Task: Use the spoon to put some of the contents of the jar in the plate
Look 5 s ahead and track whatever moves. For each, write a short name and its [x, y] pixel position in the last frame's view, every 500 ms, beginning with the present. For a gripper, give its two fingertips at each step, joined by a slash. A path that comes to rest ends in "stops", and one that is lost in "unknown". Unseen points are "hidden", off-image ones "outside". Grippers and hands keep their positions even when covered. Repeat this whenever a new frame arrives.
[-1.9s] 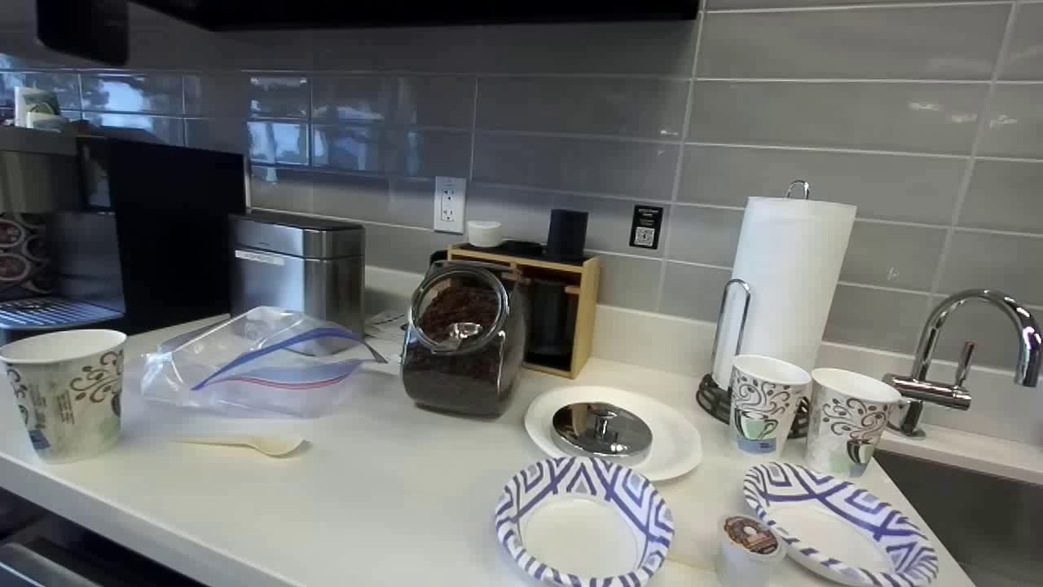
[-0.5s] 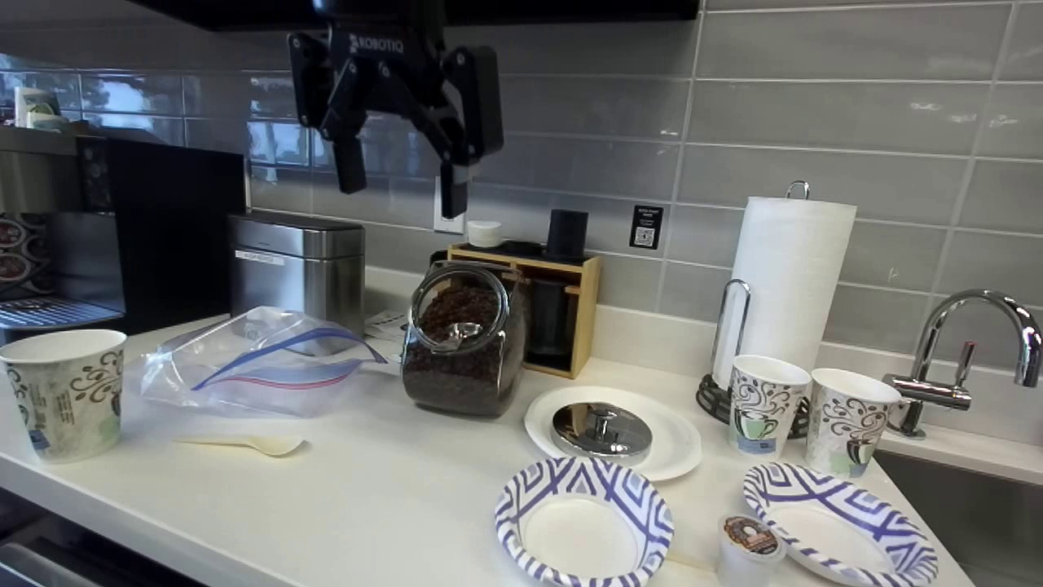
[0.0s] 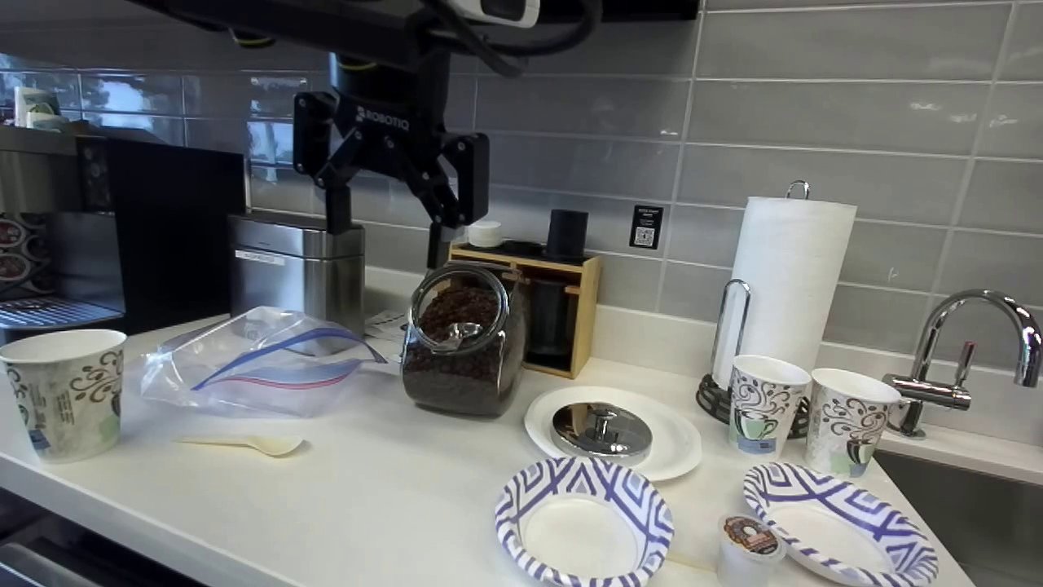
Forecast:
gripper: [433, 264]/[342, 233] [439, 286]/[349, 256] [463, 323]/[377, 299] [474, 345]/[390, 323] [478, 354]/[399, 330] [481, 370]/[404, 340] [478, 371]/[404, 334] [475, 380]/[407, 333] [481, 381]/[422, 329] [473, 372]/[422, 315] [461, 372]/[425, 326]

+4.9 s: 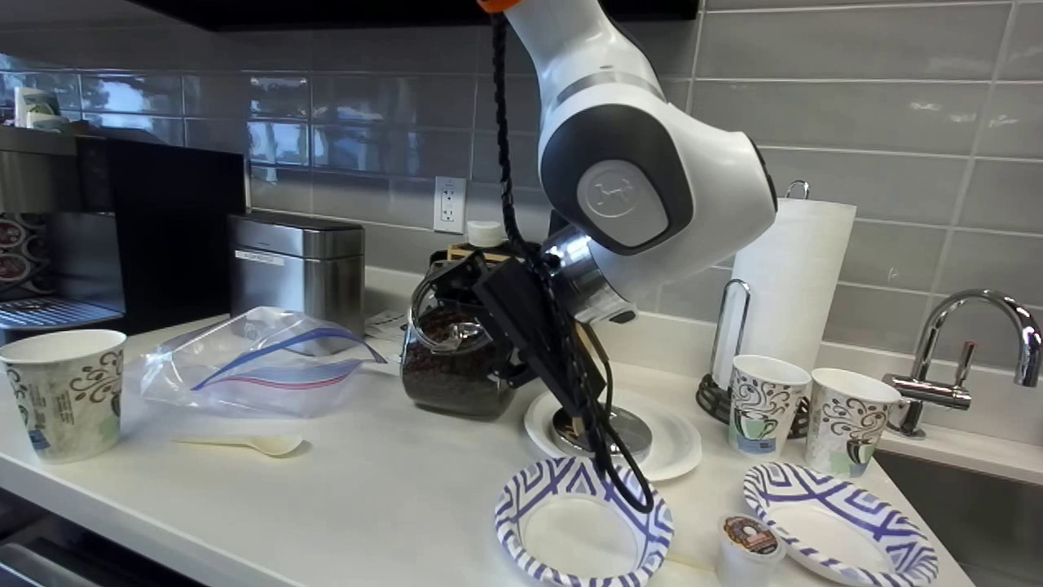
metal spoon: [458, 334] [450, 334] [445, 334] [446, 324] [447, 297] [447, 282] [436, 269] [436, 274] [447, 295] [455, 312] [457, 317]
gripper: [468, 373]/[424, 319] [445, 360]/[429, 338] [438, 348]/[437, 346] [439, 343]/[437, 341] [435, 302]/[434, 299] [434, 293]/[433, 291] [409, 269]/[408, 267] [424, 283]/[424, 281] [440, 313]/[439, 311] [446, 318]/[445, 315] [443, 325]/[443, 322]

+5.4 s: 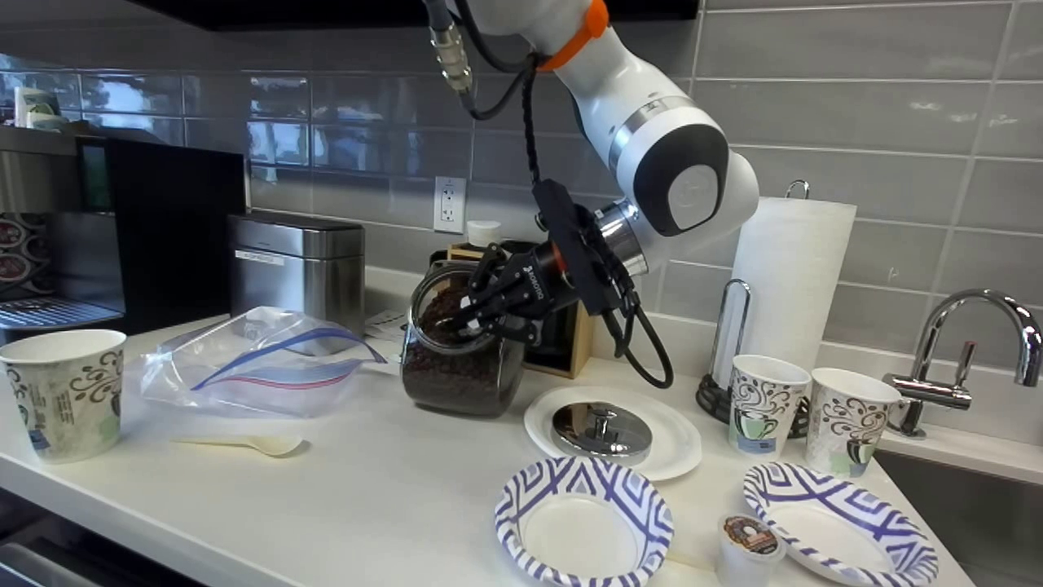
metal spoon: [458, 320] [458, 314] [457, 309] [456, 306] [455, 304] [455, 301] [456, 298] [444, 282] [444, 311] [457, 337] [472, 349]
small portion of coffee beans: hidden hidden hidden hidden [440, 305] [441, 303] [442, 300] [429, 286] [425, 317] [434, 346] [450, 359]
gripper: [447, 327]/[446, 325] [451, 321]/[450, 319] [450, 315]/[449, 312] [451, 315]/[450, 313] [443, 311]/[442, 309] [441, 314]/[441, 312] [447, 307]/[446, 305] [431, 289]/[430, 286] [430, 324]/[429, 321] [452, 354]/[450, 350] [467, 368]/[465, 365]

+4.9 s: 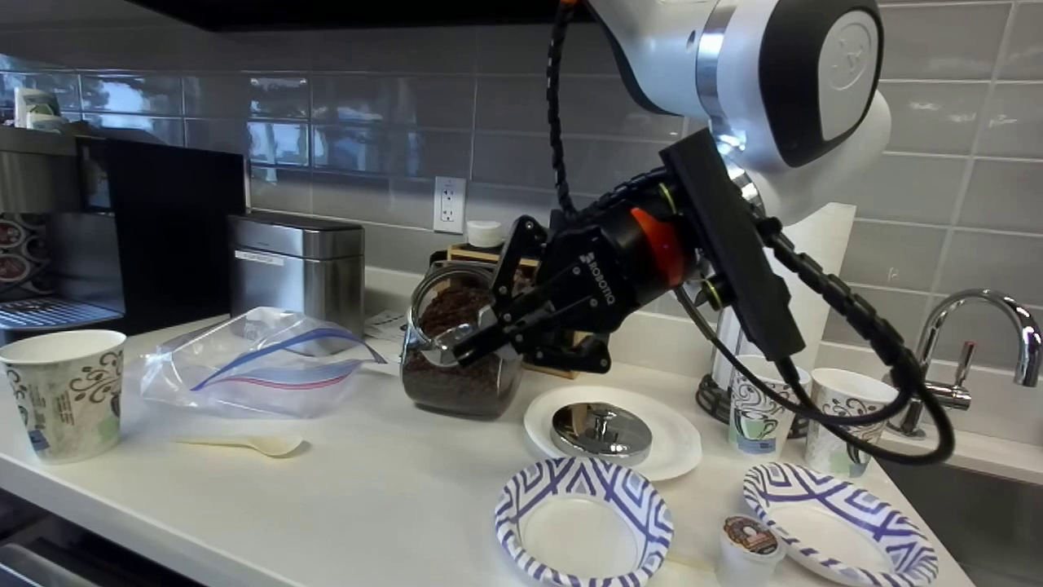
metal spoon: [460, 342] [550, 393] [641, 443] [645, 447] [635, 443] [628, 442] [628, 449] [630, 454] [639, 434] [635, 418] [630, 409]
small portion of coffee beans: [438, 352] [523, 403] [608, 455] [618, 462] [616, 463] [608, 471] [577, 508] [548, 543] stops
gripper: [458, 359]/[456, 356] [577, 461]/[574, 458] [680, 489]/[677, 487] [690, 458]/[687, 456] [670, 448]/[666, 448] [662, 460]/[658, 460] [656, 470]/[652, 470] [660, 468]/[655, 469] [668, 445]/[664, 446] [652, 421]/[648, 423] [637, 407]/[633, 408]

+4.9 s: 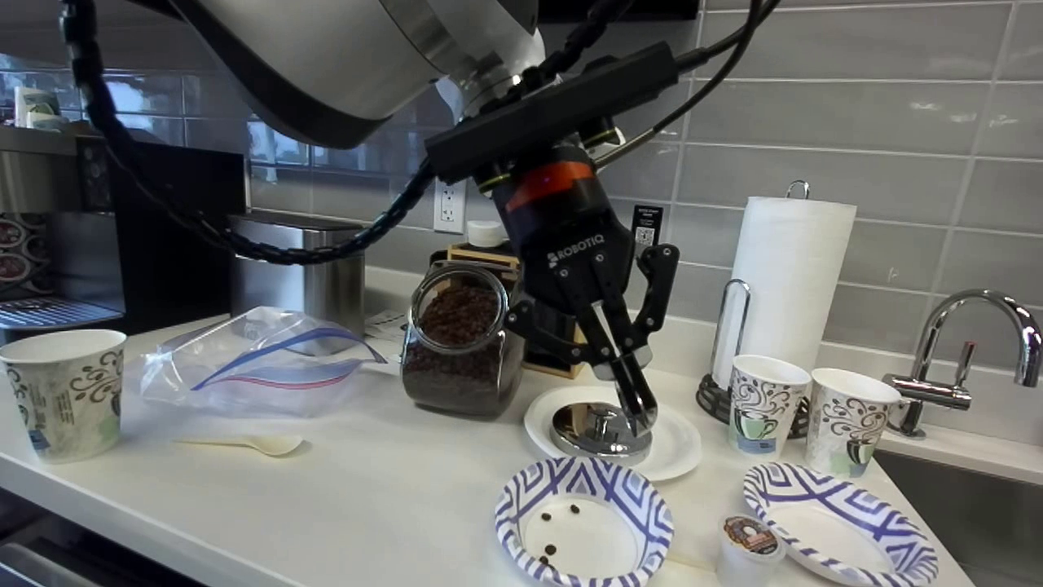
metal spoon: [632, 409] [625, 408] [617, 406] [577, 368] [533, 325] [489, 282] [489, 280] [443, 258] [456, 282] [455, 297] [455, 311]
gripper: [643, 407]/[639, 409] [631, 405]/[627, 407] [625, 410]/[621, 412] [590, 412]/[586, 412] [551, 357]/[548, 356] [485, 290]/[482, 288] [488, 291]/[485, 289] [433, 272]/[431, 270] [455, 293]/[453, 291] [452, 306]/[451, 304] [450, 319]/[449, 318]

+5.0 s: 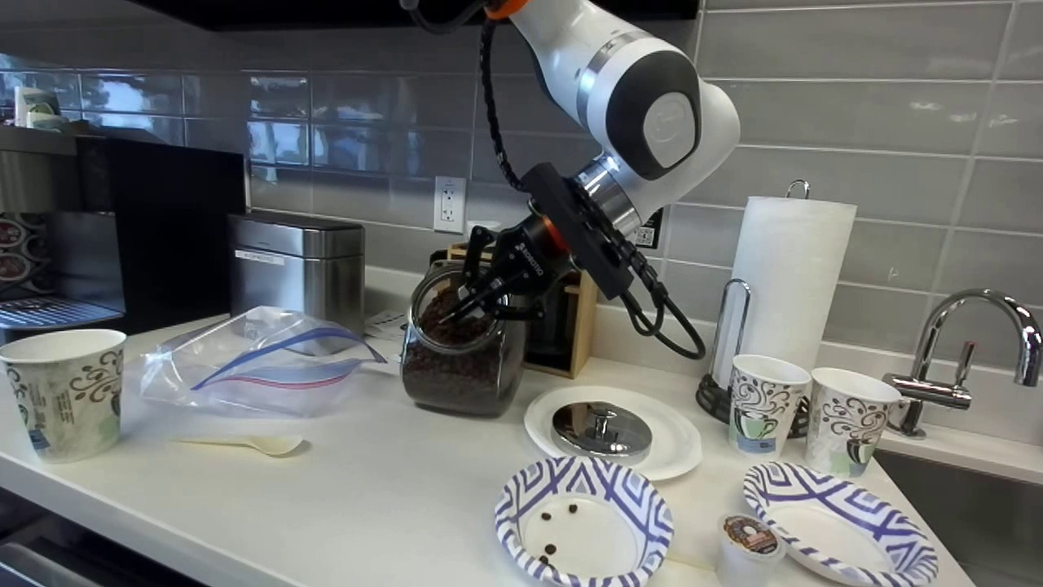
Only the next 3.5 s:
metal spoon: [455, 311] [460, 325] [463, 333] stops
gripper: [450, 319]/[449, 318] [454, 334]/[453, 332] [467, 340]/[462, 334] [465, 337]/[432, 298] [505, 327]/[443, 275] [535, 285]/[463, 246] [528, 263]/[453, 229] [498, 252]/[419, 221]

